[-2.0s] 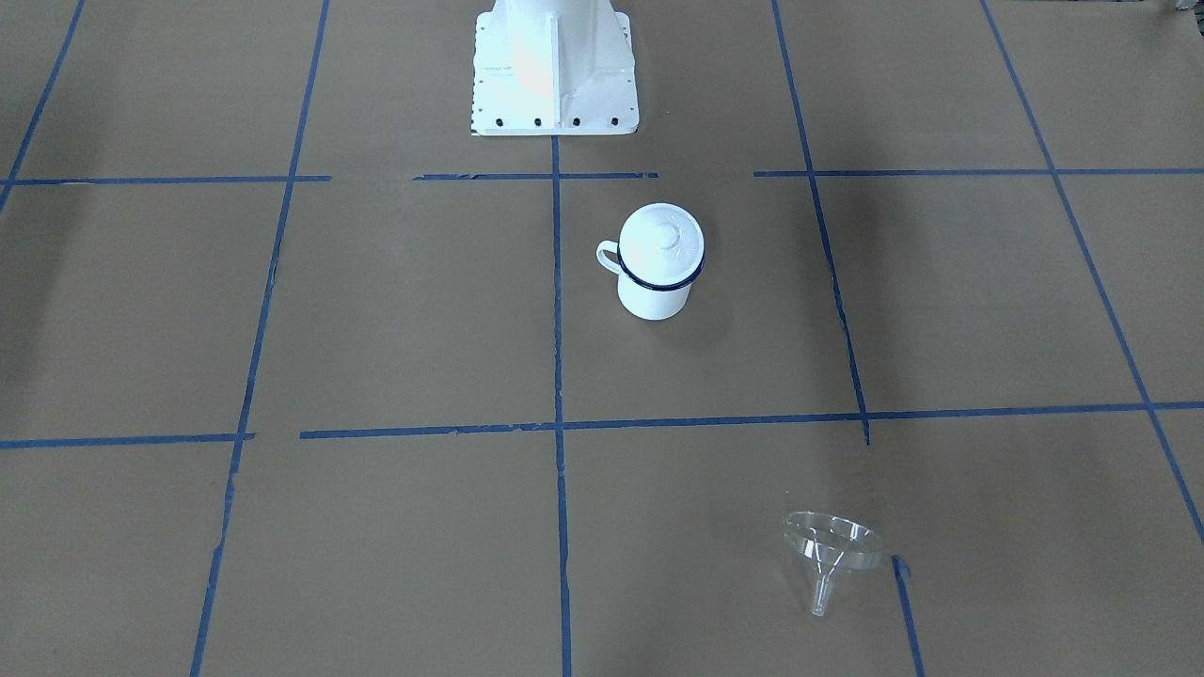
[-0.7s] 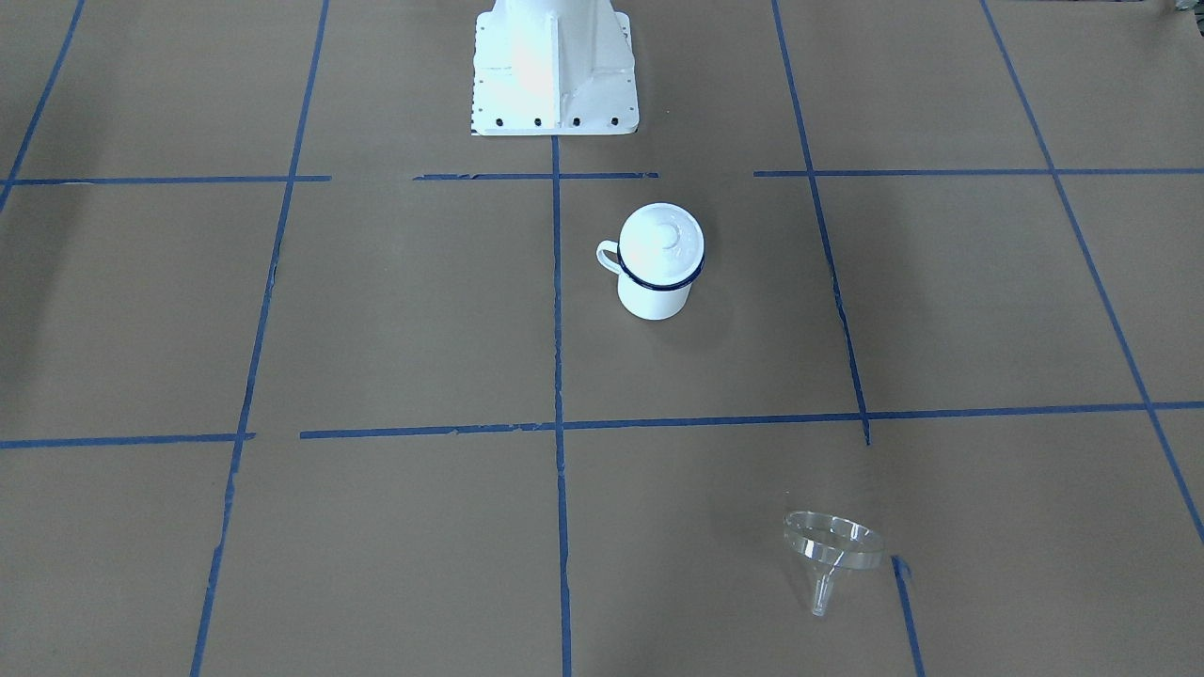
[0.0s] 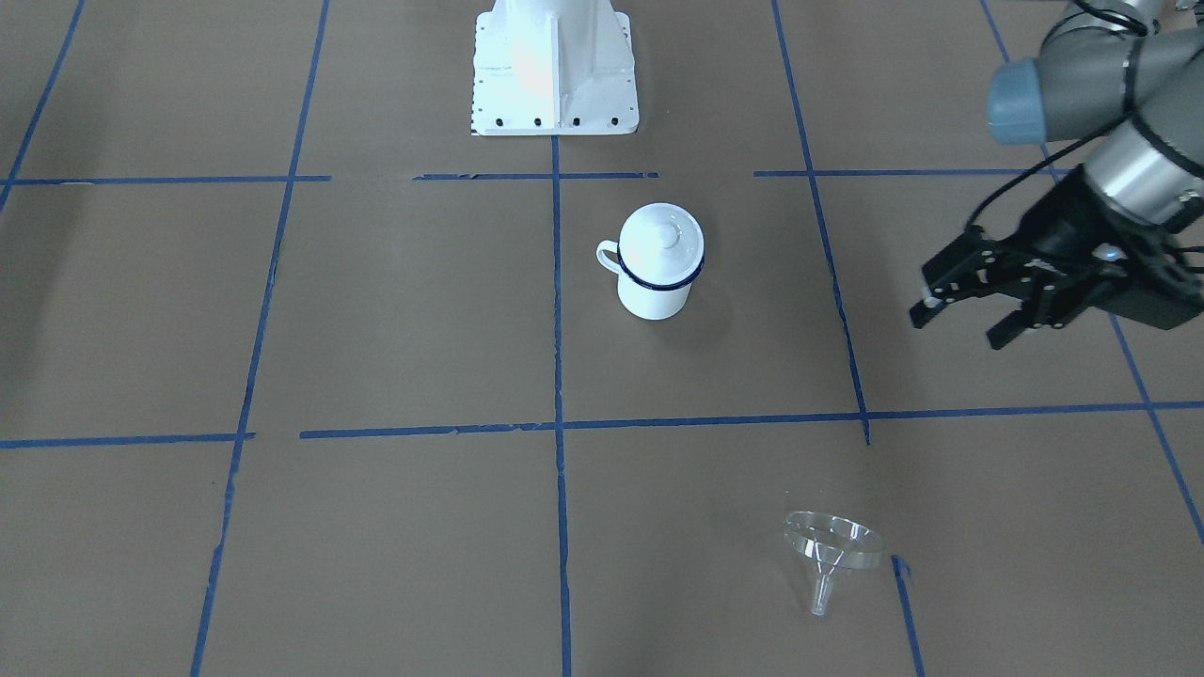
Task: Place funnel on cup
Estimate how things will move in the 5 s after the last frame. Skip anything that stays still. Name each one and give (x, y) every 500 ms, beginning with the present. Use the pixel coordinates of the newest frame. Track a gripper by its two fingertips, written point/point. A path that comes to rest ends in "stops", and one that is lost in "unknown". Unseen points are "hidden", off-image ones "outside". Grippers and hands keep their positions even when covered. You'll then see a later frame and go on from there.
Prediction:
white round lid with knob: (660, 243) (660, 243) (660, 243) (660, 243) (660, 243) (660, 243) (661, 243) (662, 243) (691, 252) (733, 265) (775, 278)
robot's left gripper: (992, 344)/(919, 323) (800, 288)/(728, 283) (725, 256)/(655, 261) (704, 245)/(637, 253) (696, 245)/(641, 252) (689, 245)/(652, 250) (687, 243)/(650, 249) (681, 245)/(656, 248) (688, 229)/(662, 232) (761, 227)/(733, 230) (824, 259)/(799, 261)

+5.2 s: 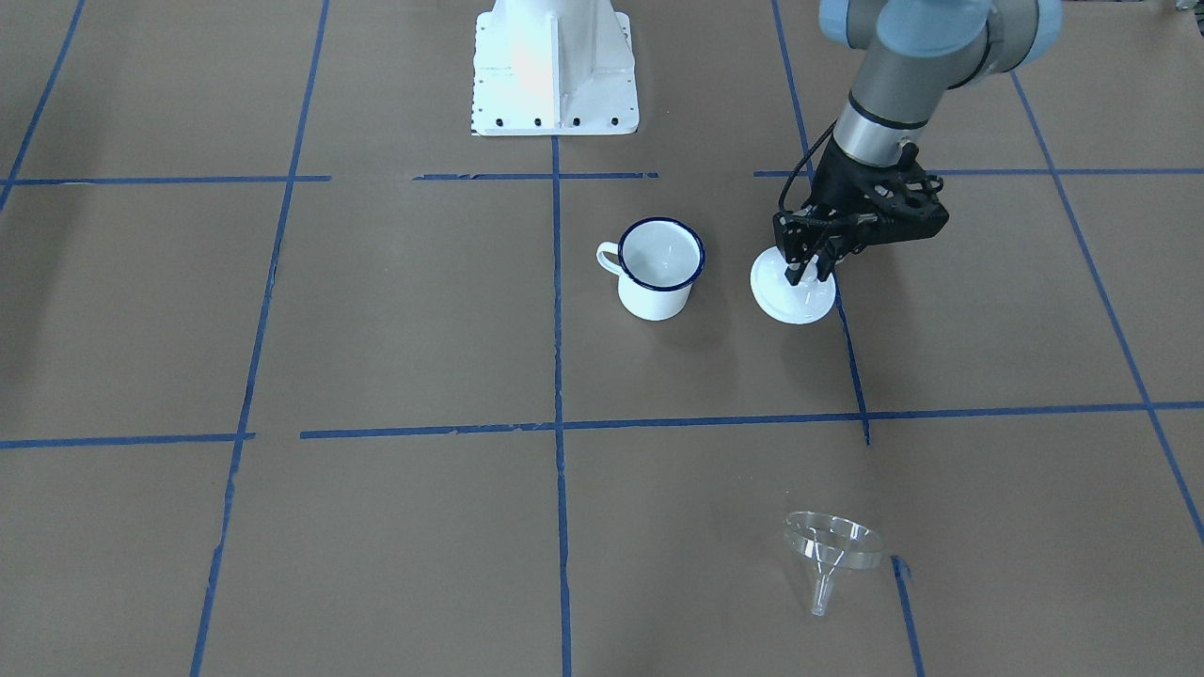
white round lid with knob: (792, 284) (776, 288) (759, 293) stops
clear funnel: (830, 551) (830, 551) (830, 551) (830, 551) (830, 551) (830, 551) (830, 551) (830, 551) (832, 552) (834, 553) (798, 519)
robot's left gripper: (816, 279)/(792, 282) (779, 292)/(757, 297) (770, 289)/(749, 294) (782, 276)/(730, 284) (797, 284)/(740, 295) (794, 354)/(764, 375) (808, 464)/(808, 500) (835, 524)/(848, 566) (845, 545)/(859, 584) (849, 571)/(850, 575) (829, 564)/(830, 565)

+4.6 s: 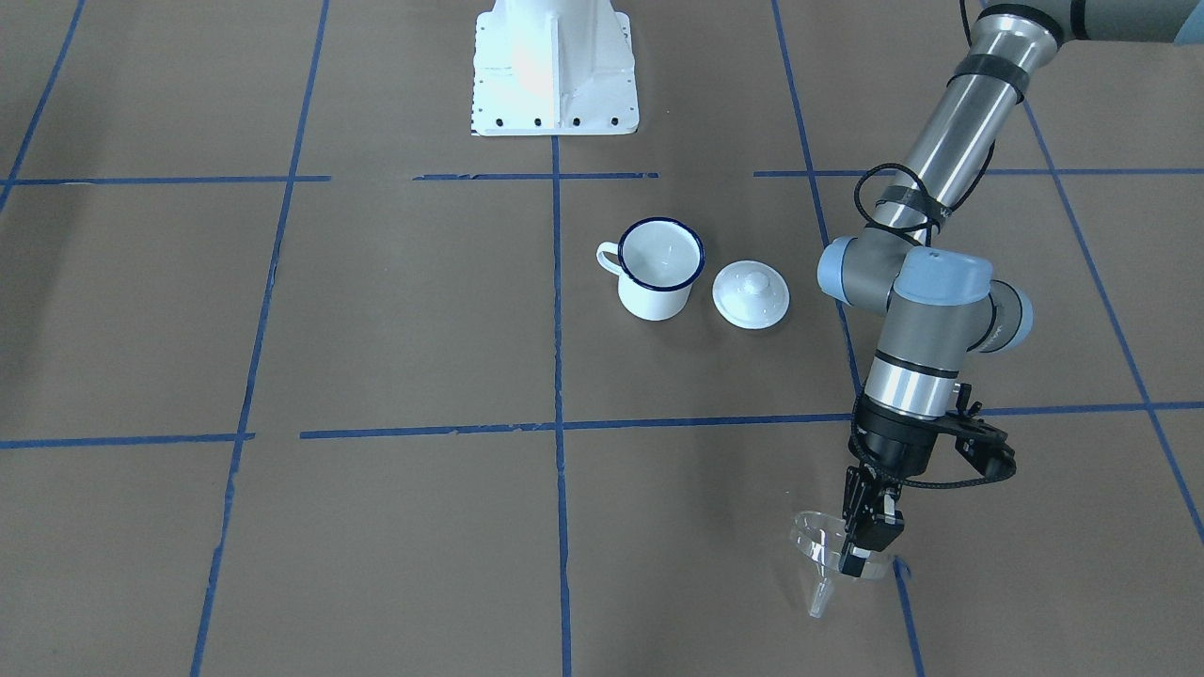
clear funnel: (835, 553) (783, 505) (741, 410) (705, 282) (671, 164) (668, 195) (665, 219) (664, 231) (663, 243) stops
robot's left gripper: (848, 572)/(849, 574) (810, 547)/(810, 548) (721, 385)/(721, 386) (633, 225)/(631, 227) (623, 189)/(621, 190) (635, 224)/(633, 225) (625, 246)/(622, 247) (630, 269)/(628, 271) (630, 271)/(628, 272) (654, 267)/(618, 288) (736, 249)/(668, 269)

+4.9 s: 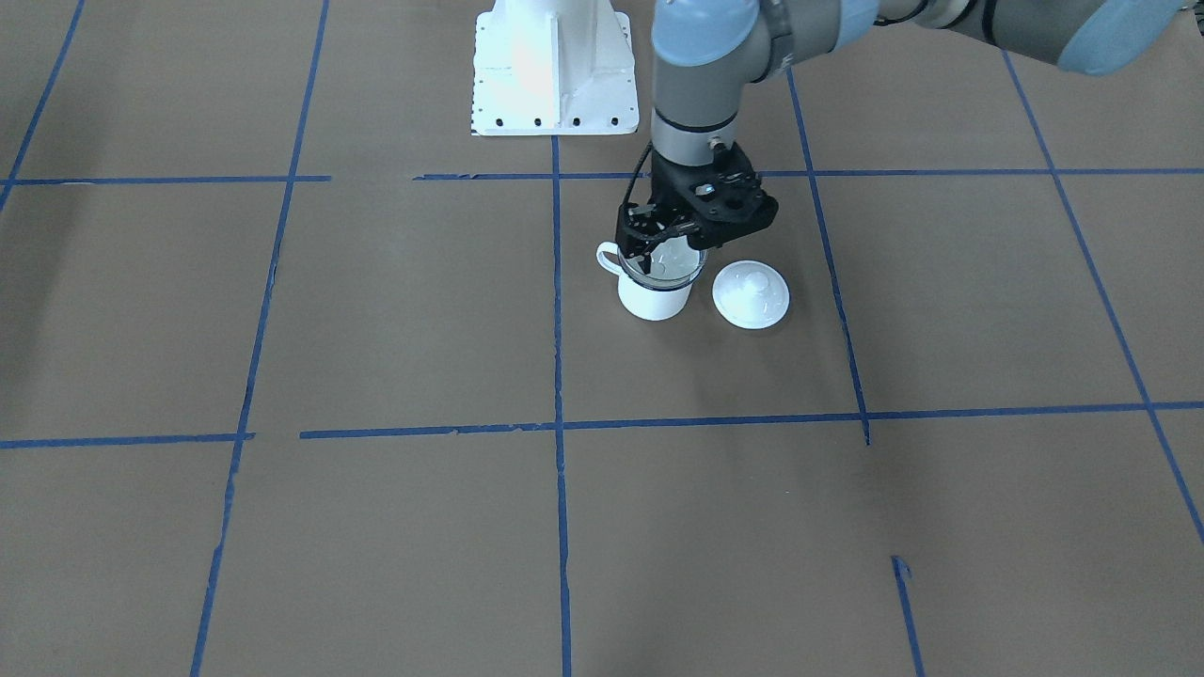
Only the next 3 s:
robot's left gripper: (715, 248)/(649, 271) (904, 271)/(827, 274) (1189, 272)/(1103, 262) outside outside outside outside

